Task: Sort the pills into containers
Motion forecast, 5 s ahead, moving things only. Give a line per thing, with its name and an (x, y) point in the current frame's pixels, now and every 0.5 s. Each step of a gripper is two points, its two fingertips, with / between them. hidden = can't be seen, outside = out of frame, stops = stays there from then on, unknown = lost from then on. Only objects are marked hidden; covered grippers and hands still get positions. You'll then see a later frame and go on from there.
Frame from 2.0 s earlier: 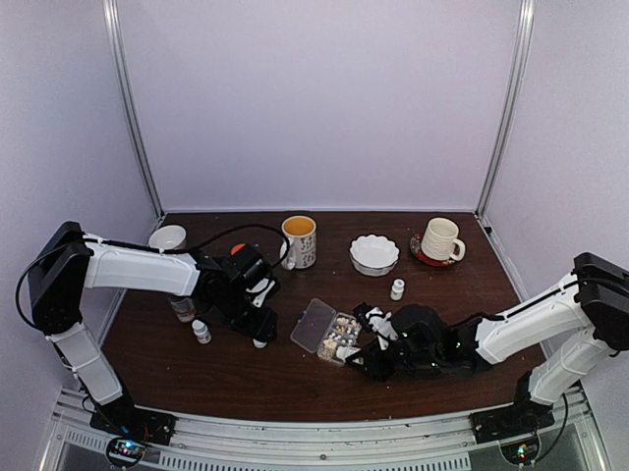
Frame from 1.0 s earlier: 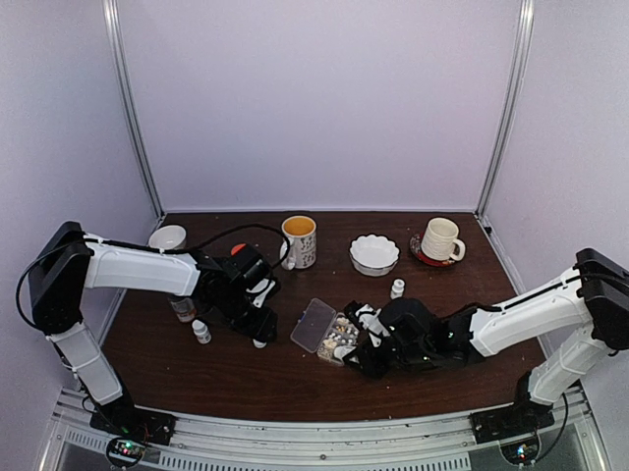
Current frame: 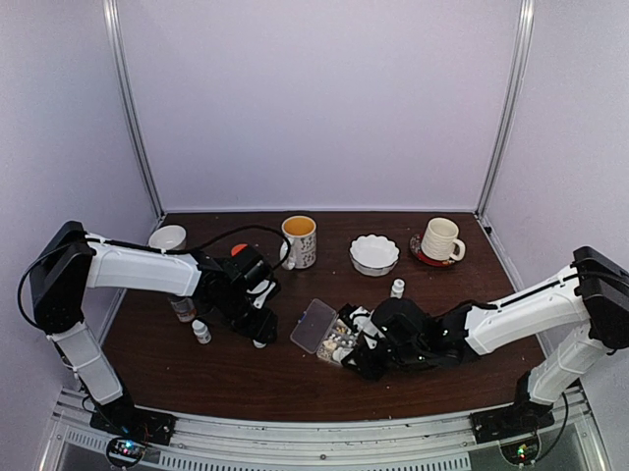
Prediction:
white pill bottle: (345, 354) (345, 351) (348, 353) (354, 357) (355, 353) (358, 342) (365, 330) (359, 303) (347, 268) (332, 260) (317, 261)
white bottle cap: (259, 341) (259, 341) (259, 341) (259, 341) (259, 341) hidden hidden hidden (284, 268) (286, 248) (286, 251)
robot's left gripper: (256, 332)/(275, 339) (255, 333)/(274, 340) (254, 335)/(273, 342) (253, 334)/(275, 343) (253, 335)/(275, 343) (251, 338)/(271, 346) (252, 337)/(266, 344) (252, 333)/(262, 338) (273, 276)/(281, 277) (284, 250)/(286, 243) (288, 250)/(288, 241)
robot's right gripper: (344, 363)/(353, 355) (345, 360)/(354, 351) (344, 358)/(353, 349) (350, 364)/(359, 356) (352, 358)/(360, 351) (358, 342)/(365, 334) (365, 335)/(371, 326) (364, 333)/(370, 324) (345, 285)/(351, 273) (332, 270)/(338, 253) (314, 277)/(320, 259)

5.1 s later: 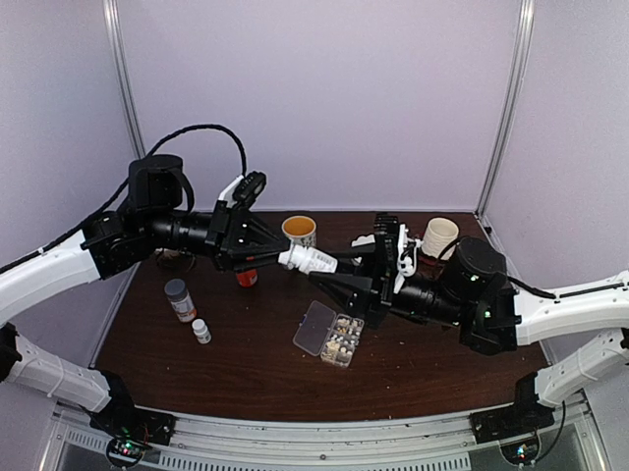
white pill bottle: (313, 261) (316, 265) (346, 293) (364, 309) (370, 312) (372, 311) (371, 312) (370, 314) (368, 316) (367, 320) (363, 324)
white bottle cap: (286, 255) (278, 390) (266, 441) hidden hidden hidden hidden hidden hidden hidden hidden
robot's left gripper: (288, 254)/(288, 245) (280, 256)/(282, 248) (253, 320)/(277, 331) (268, 374)/(286, 406) (252, 431)/(268, 467) (230, 442)/outside (237, 455)/(244, 468) (242, 411)/(252, 423) (263, 347)/(274, 355) (265, 341)/(278, 348) (262, 339)/(282, 351)
robot's right gripper: (311, 275)/(318, 256) (316, 277)/(323, 260) (353, 313)/(360, 301) (362, 319)/(369, 308) (370, 320)/(376, 309) (371, 321)/(377, 310) (370, 322)/(376, 311) (367, 325)/(373, 313) (367, 323)/(373, 312) (367, 328)/(373, 318) (361, 335)/(367, 325)

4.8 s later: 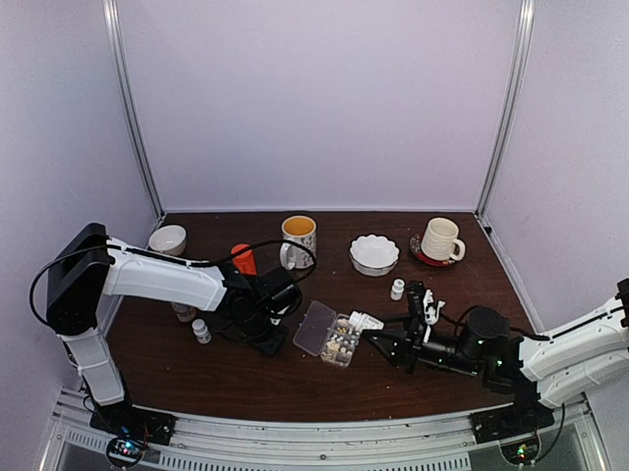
white pill bottle: (366, 323) (359, 326) (348, 311) (332, 290) (317, 288) (314, 288) (312, 326) (314, 370) hidden hidden (313, 377)
robot's left gripper: (264, 341)/(279, 349) (260, 324)/(283, 335) (281, 274)/(304, 277) (305, 274)/(322, 265) (309, 285)/(323, 275) (312, 290)/(319, 286) (295, 307)/(306, 308) (310, 363)/(321, 372) (307, 370)/(319, 380) (297, 366)/(325, 389) (254, 320)/(281, 333)
robot's right gripper: (364, 333)/(370, 323) (357, 335)/(361, 325) (348, 321)/(350, 309) (331, 298)/(334, 283) (317, 299)/(320, 285) (314, 297)/(318, 283) (343, 310)/(355, 277) (400, 286)/(425, 271) (394, 300)/(422, 288) (389, 304)/(418, 293) (377, 312)/(399, 304)

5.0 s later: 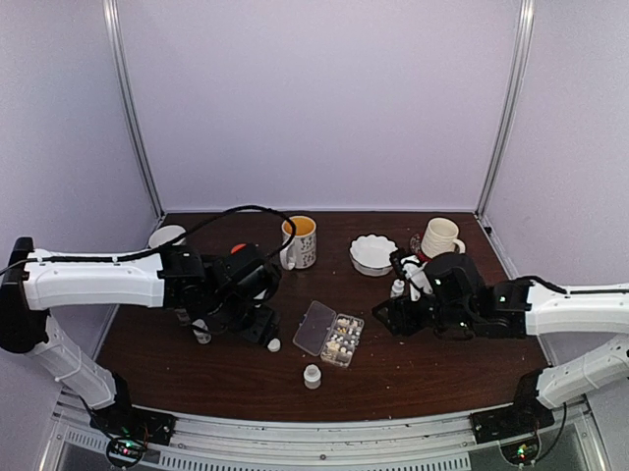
robot's left gripper: (250, 321)/(277, 334) (249, 329)/(272, 340) (258, 330)/(284, 341) (265, 338)/(283, 346) (263, 336)/(275, 341) (253, 324)/(265, 329) (251, 325)/(264, 330) (258, 325)/(270, 329) (263, 323)/(276, 327) stops
robot's right gripper: (374, 312)/(393, 304) (330, 315)/(336, 308) (327, 327)/(331, 321) (325, 327)/(327, 323) (327, 329)/(330, 325) (327, 327)/(328, 324) (328, 325)/(328, 324) (329, 326)/(331, 323) (331, 329)/(333, 325) stops

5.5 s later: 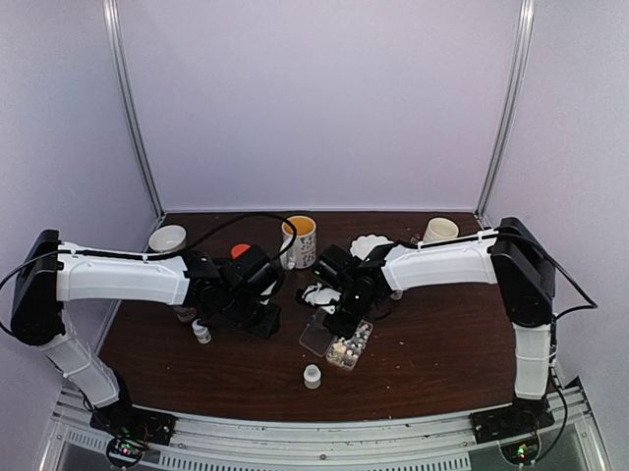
white bottle cap: hidden hidden hidden hidden hidden (281, 329) (298, 346) (278, 352) (259, 360) (269, 374) (267, 380)
robot's left gripper: (265, 323)/(277, 327) (265, 323)/(277, 327) (265, 323)/(277, 328) (265, 325)/(277, 329) (266, 325)/(278, 330) (272, 328)/(284, 332) (290, 319)/(301, 321) (292, 305)/(301, 304) (246, 332)/(271, 339) (255, 357)/(281, 369) (264, 372)/(284, 381)
robot's right gripper: (334, 332)/(335, 329) (334, 330)/(334, 328) (336, 326)/(337, 325) (333, 351)/(334, 349) (332, 356)/(335, 352) (336, 350)/(340, 344) (328, 339)/(336, 324) (333, 332)/(348, 301) (332, 332)/(351, 305) (337, 335)/(355, 309) (336, 337)/(354, 312)

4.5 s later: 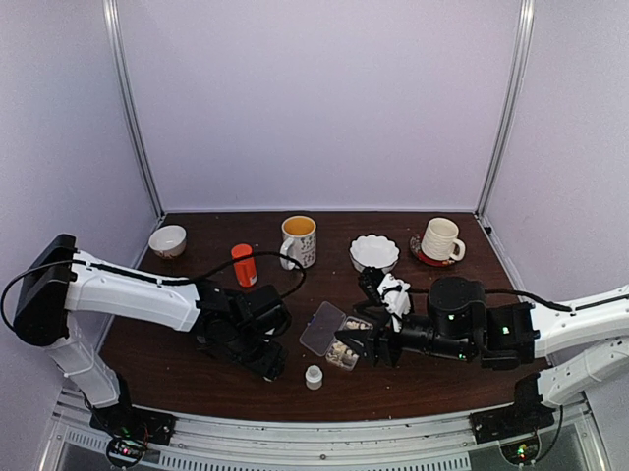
white bottle cap: (269, 375) (267, 380) hidden hidden (280, 323) (297, 306) (296, 301) (294, 298) (302, 301) (318, 325) (313, 352)
robot's left gripper: (255, 357)/(281, 369) (264, 372)/(284, 381) (255, 378)/(273, 387) (264, 377)/(275, 383) (274, 327)/(284, 329) (295, 311)/(296, 308) (297, 307)/(295, 302) (294, 306)/(291, 300) (290, 311)/(284, 300) (257, 313)/(273, 316) (249, 342)/(267, 353)
robot's right gripper: (337, 335)/(355, 309) (336, 337)/(354, 312) (336, 337)/(354, 313) (336, 338)/(353, 315) (331, 351)/(347, 313) (310, 320)/(328, 271) (295, 326)/(308, 284) (291, 312)/(298, 291) (292, 309)/(300, 289) (326, 333)/(332, 317) (306, 362)/(312, 350)

